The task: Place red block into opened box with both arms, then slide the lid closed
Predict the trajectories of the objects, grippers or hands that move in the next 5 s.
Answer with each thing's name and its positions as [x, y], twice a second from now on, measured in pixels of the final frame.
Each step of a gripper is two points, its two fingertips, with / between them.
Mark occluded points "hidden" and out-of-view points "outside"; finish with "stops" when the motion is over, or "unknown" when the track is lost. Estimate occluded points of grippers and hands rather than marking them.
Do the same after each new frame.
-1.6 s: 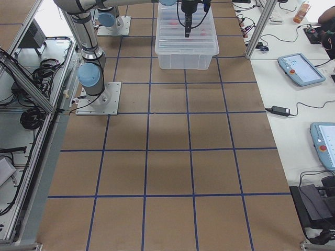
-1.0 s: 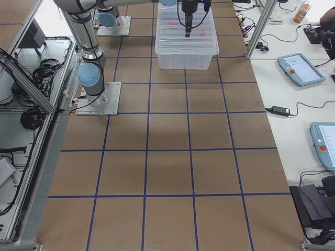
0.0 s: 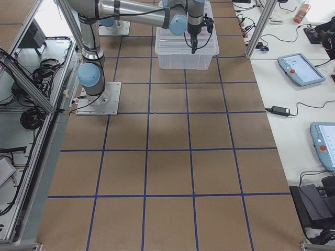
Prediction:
clear plastic box lid: [186, 27] [186, 27] [186, 27] [186, 30] [187, 37] [187, 43] stops
robot's left gripper: outside outside outside outside outside outside outside outside outside outside [190, 1]/[186, 6]
robot's right gripper: [192, 43]/[193, 53] [187, 49]/[188, 59] [187, 51]/[188, 61] [190, 57]/[191, 66] [193, 66]/[194, 76] [195, 74]/[196, 85] [195, 74]/[196, 85] [195, 47]/[198, 59] [188, 32]/[190, 43] [183, 34]/[185, 44] [183, 34]/[185, 44]

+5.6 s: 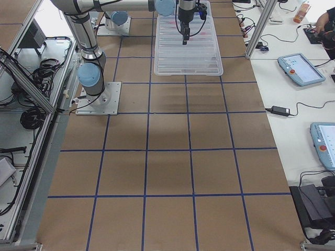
robot's left gripper: [185, 5]/[180, 9] [182, 7]/[176, 10] [184, 9]/[179, 12] [184, 10]/[181, 12] [188, 4]/[186, 5] outside outside [188, 6]/[188, 8] [189, 11]/[189, 13] [188, 15]/[188, 17] [186, 19]/[187, 21]

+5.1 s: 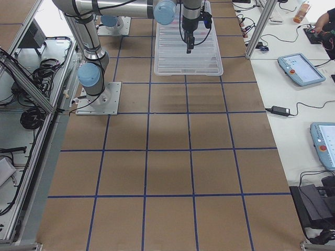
clear plastic box lid: [187, 45] [187, 45] [187, 45] [187, 44] [187, 41] [187, 38] [186, 30] [186, 28] stops
robot's left gripper: [186, 19]/[187, 22] [184, 23]/[185, 25] [186, 25]/[187, 27] [188, 15]/[189, 21] [184, 3]/[185, 10] outside outside outside outside stops
robot's right gripper: [186, 42]/[189, 53] [186, 66]/[190, 79] [187, 81]/[192, 93] [187, 82]/[191, 95] [188, 78]/[192, 90] [188, 70]/[192, 81] [188, 60]/[191, 70] [188, 54]/[191, 64] [189, 44]/[193, 54] [187, 27]/[190, 37] [188, 26]/[190, 36]

